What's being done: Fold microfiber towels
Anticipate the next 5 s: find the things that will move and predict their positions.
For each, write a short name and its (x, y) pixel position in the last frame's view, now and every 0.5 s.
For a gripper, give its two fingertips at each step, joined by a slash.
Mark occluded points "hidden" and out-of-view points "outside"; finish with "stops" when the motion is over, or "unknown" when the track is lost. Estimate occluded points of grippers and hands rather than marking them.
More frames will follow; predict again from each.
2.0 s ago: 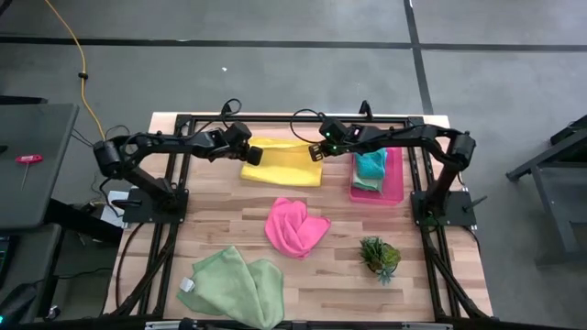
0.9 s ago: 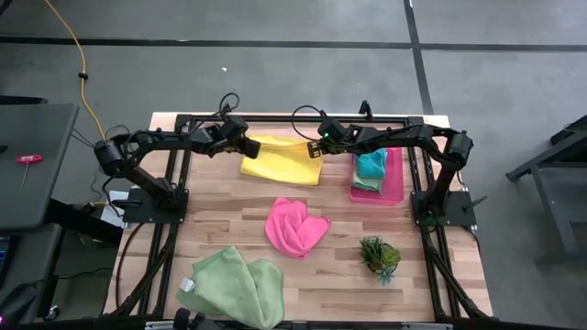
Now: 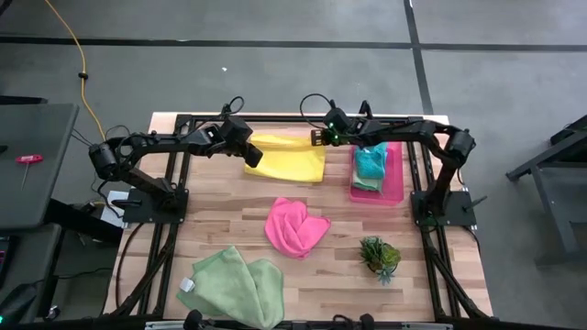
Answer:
yellow microfiber towel: (285, 158) (285, 158) (285, 158) (285, 160) (285, 172) (283, 183) stops
robot's left gripper: (250, 146)/(256, 150) (254, 146)/(259, 151) (253, 150)/(256, 155) (253, 165)/(253, 165) (254, 194)/(254, 194) (243, 199)/(243, 199) (244, 187)/(244, 187) (247, 180)/(247, 180) (247, 175)/(247, 175) (245, 144)/(245, 144) (254, 148)/(254, 148)
robot's right gripper: (321, 137)/(324, 137) (318, 127)/(326, 125) (304, 165)/(305, 164) (314, 169)/(314, 169) (313, 184)/(313, 184) (316, 197)/(316, 197) (316, 196)/(316, 196) (316, 196)/(316, 196) (315, 196)/(315, 196) (315, 196)/(315, 196) (315, 191)/(315, 191)

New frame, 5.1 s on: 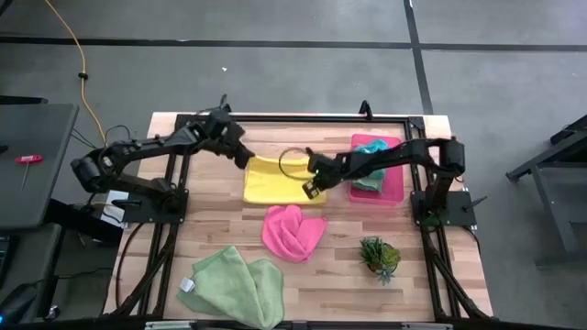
robot's left gripper: (255, 156)/(255, 156) (262, 180)/(262, 180) (265, 188)/(265, 188) (266, 190)/(266, 190) (266, 186)/(266, 186) (261, 171)/(261, 171) (253, 172)/(253, 172) (252, 171)/(252, 171) (250, 151)/(250, 151) (252, 163)/(252, 163) (250, 162)/(250, 162)
robot's right gripper: (315, 185)/(315, 185) (307, 172)/(307, 172) (302, 167)/(302, 167) (305, 151)/(305, 151) (308, 131)/(308, 131) (312, 157)/(312, 157) (319, 155)/(319, 155) (319, 150)/(319, 150) (316, 141)/(316, 141) (315, 153)/(315, 153) (317, 170)/(317, 170)

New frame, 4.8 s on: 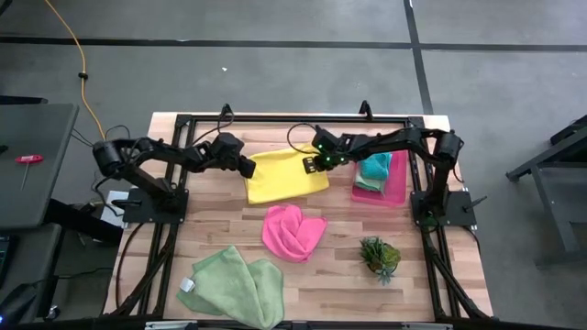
yellow microfiber towel: (286, 175) (284, 174) (283, 174) (283, 174) (283, 174) (282, 174) (282, 174) (282, 174) (282, 175) (281, 190) (281, 191)
robot's left gripper: (251, 162)/(251, 162) (249, 160)/(249, 160) (256, 158)/(256, 158) (251, 202)/(251, 202) (245, 198)/(245, 204) (245, 198)/(245, 207) (245, 202)/(245, 203) (244, 202)/(244, 203) (244, 203)/(244, 203) (241, 220)/(241, 220) (239, 203)/(239, 203)
robot's right gripper: (314, 167)/(314, 167) (318, 174)/(318, 174) (316, 158)/(316, 158) (312, 181)/(312, 180) (316, 182)/(318, 174) (316, 182)/(318, 174) (321, 192)/(319, 184) (324, 197)/(320, 188) (325, 194)/(323, 188) (326, 205)/(326, 204) (320, 194)/(320, 194)

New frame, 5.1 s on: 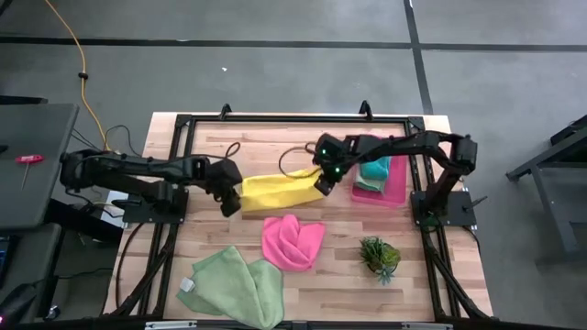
yellow microfiber towel: (281, 191) (280, 185) (280, 182) (282, 181) (282, 180) stops
robot's left gripper: (239, 198)/(239, 198) (237, 183)/(237, 183) (237, 179)/(237, 179) (237, 177)/(238, 177) (238, 169)/(242, 173) (249, 179)/(252, 183) (248, 185)/(248, 185) (247, 184)/(247, 184) (246, 176)/(246, 176) (249, 167)/(249, 167) (241, 170)/(243, 171)
robot's right gripper: (318, 188)/(318, 188) (320, 171)/(320, 171) (318, 166)/(318, 166) (318, 165)/(319, 165) (317, 158)/(324, 154) (319, 166)/(325, 161) (319, 173)/(319, 172) (320, 174)/(320, 174) (318, 174)/(318, 174) (320, 166)/(320, 166) (327, 173)/(327, 173)

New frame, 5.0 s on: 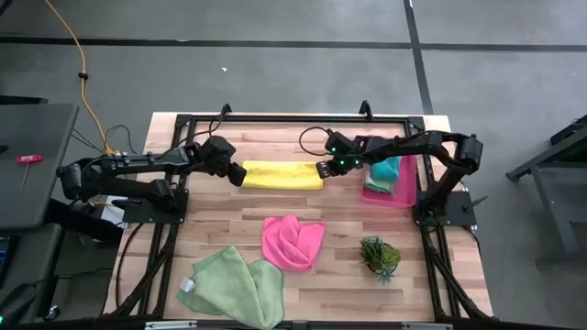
yellow microfiber towel: (283, 175) (283, 175) (283, 175) (281, 175) (281, 175) (281, 175) (279, 174) (276, 172) (273, 171) (274, 167) (272, 162)
robot's left gripper: (241, 170)/(243, 171) (240, 169)/(244, 172) (240, 169)/(244, 172) (235, 174)/(239, 175) (236, 174)/(241, 175) (238, 174)/(247, 176) (245, 179)/(253, 180) (247, 177)/(247, 176) (243, 168)/(243, 168) (247, 160)/(247, 160) (245, 152)/(245, 152)
robot's right gripper: (327, 173)/(327, 173) (329, 167)/(329, 167) (329, 176)/(329, 176) (324, 178)/(324, 178) (323, 178)/(323, 178) (323, 178)/(323, 178) (323, 178)/(323, 178) (323, 179)/(323, 179) (309, 178)/(309, 178) (321, 177)/(321, 177) (308, 179)/(308, 179)

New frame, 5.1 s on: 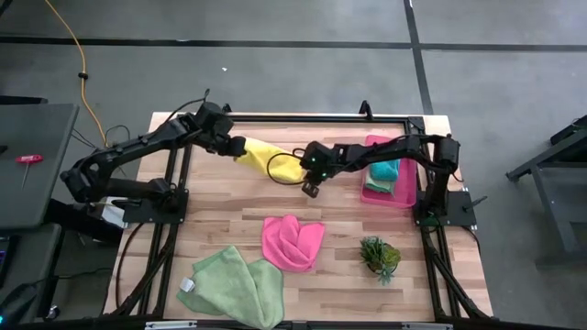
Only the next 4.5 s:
yellow microfiber towel: (271, 160) (278, 160) (284, 163) (289, 165) (294, 168) stops
robot's left gripper: (246, 154)/(246, 154) (261, 155)/(261, 155) (276, 161)/(276, 161) (290, 170)/(290, 170) (298, 174)/(299, 174) (301, 166)/(305, 167) (299, 158)/(302, 158) (291, 169)/(291, 169) (287, 176)/(287, 176) (285, 164)/(285, 164)
robot's right gripper: (304, 179)/(304, 179) (298, 172)/(298, 172) (305, 163)/(305, 163) (313, 160)/(313, 160) (310, 158)/(310, 158) (311, 154)/(311, 154) (316, 146)/(316, 146) (304, 161)/(304, 161) stops

